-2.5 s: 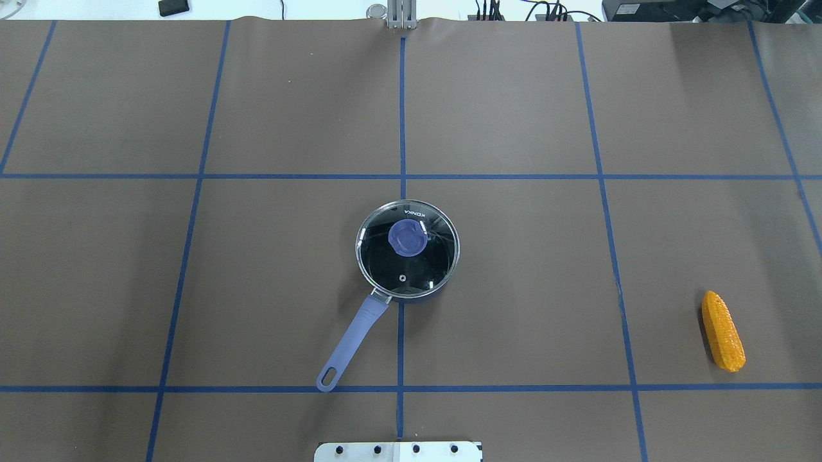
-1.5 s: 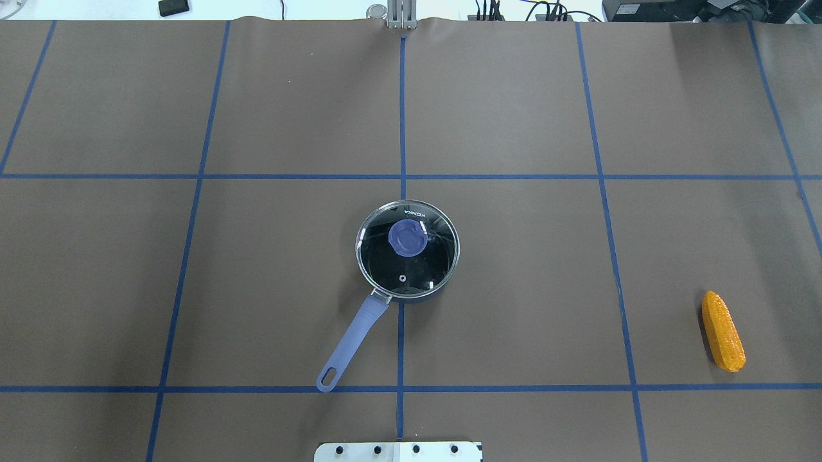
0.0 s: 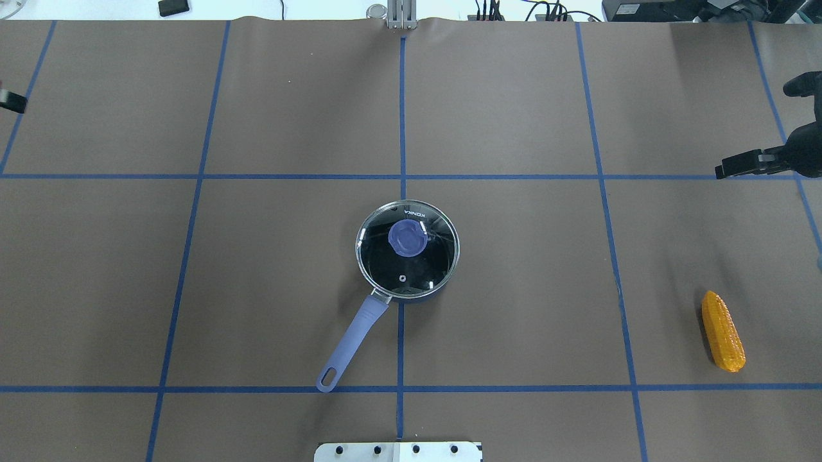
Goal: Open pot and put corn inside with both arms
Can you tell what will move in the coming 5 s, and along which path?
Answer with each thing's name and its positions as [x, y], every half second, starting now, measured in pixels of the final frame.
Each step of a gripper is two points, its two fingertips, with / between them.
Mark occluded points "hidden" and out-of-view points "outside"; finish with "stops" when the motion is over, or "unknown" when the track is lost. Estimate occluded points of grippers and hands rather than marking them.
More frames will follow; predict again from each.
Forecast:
glass lid with blue knob: [407, 248] [407, 248] [407, 248] [407, 248] [407, 248] [407, 248] [394, 243] [379, 236] [309, 220] [145, 186] [58, 226]
robot's left gripper: outside/[33, 110] [183, 129]/[235, 130] [289, 159]/[346, 159] [366, 203]/[421, 202] [384, 236]/[438, 237] [385, 241]/[435, 241] [388, 241]/[432, 242] [393, 238]/[431, 238] [304, 208]/[344, 215] [127, 170]/[161, 188] [37, 210]/[63, 229]
robot's right gripper: [719, 174]/[766, 169] [737, 192]/[785, 188] [756, 212]/[805, 207] [764, 223]/[812, 215] stops

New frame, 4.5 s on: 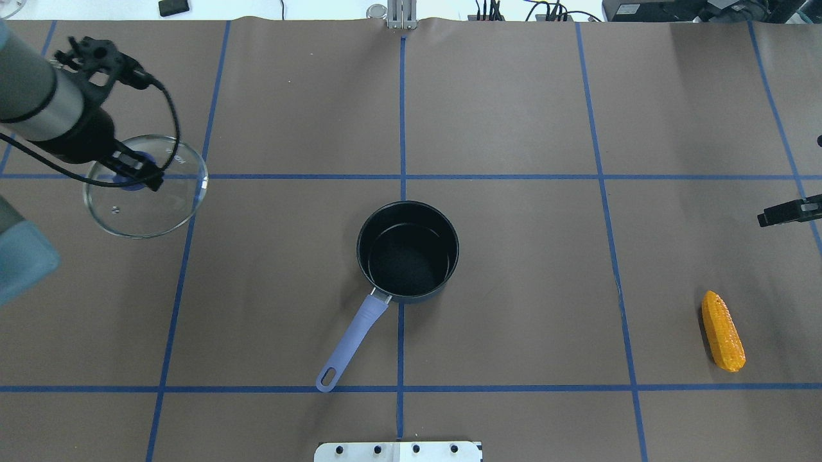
glass lid with blue knob: [145, 186] [58, 226] [53, 246] [54, 255] stops
robot's left gripper: [127, 170]/[161, 188] [37, 210]/[63, 229] [35, 234]/[58, 250] [36, 244]/[58, 259] [33, 238]/[62, 261] outside/[33, 237] outside outside outside stops
robot's right gripper: [763, 221]/[810, 213] [763, 222]/[811, 213] [765, 221]/[813, 212] [765, 220]/[814, 212] [764, 220]/[813, 211] [763, 219]/[812, 211] [759, 217]/[807, 209] [745, 237]/[794, 232] [716, 291]/[767, 289] [695, 324]/[747, 320] [696, 329]/[742, 324]

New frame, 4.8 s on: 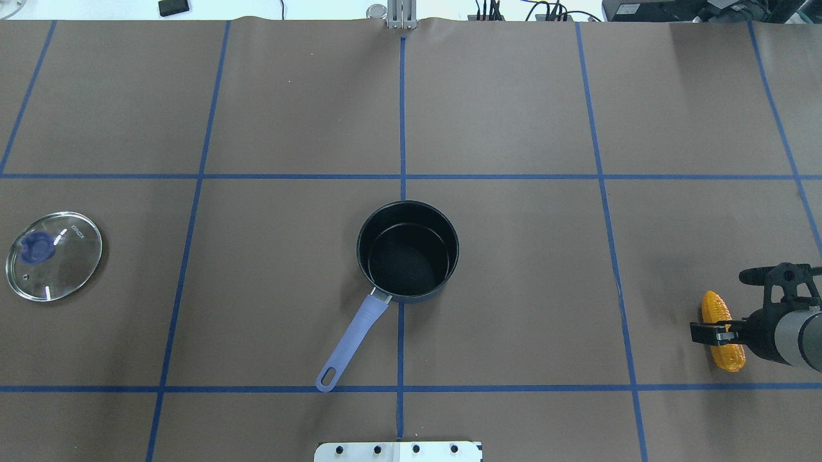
yellow corn cob: [723, 331] [724, 331] [700, 308] [654, 285] [557, 267] [460, 249] [402, 253] [396, 259] stops
robot's right gripper: [695, 328]/[745, 324] [703, 329]/[734, 326] [700, 318]/[722, 316] [634, 272]/[654, 271] [520, 226]/[542, 226] [422, 223]/[445, 225] [392, 228]/[438, 233] [440, 167]/[492, 171] [597, 115]/[648, 105] [785, 133]/outside outside

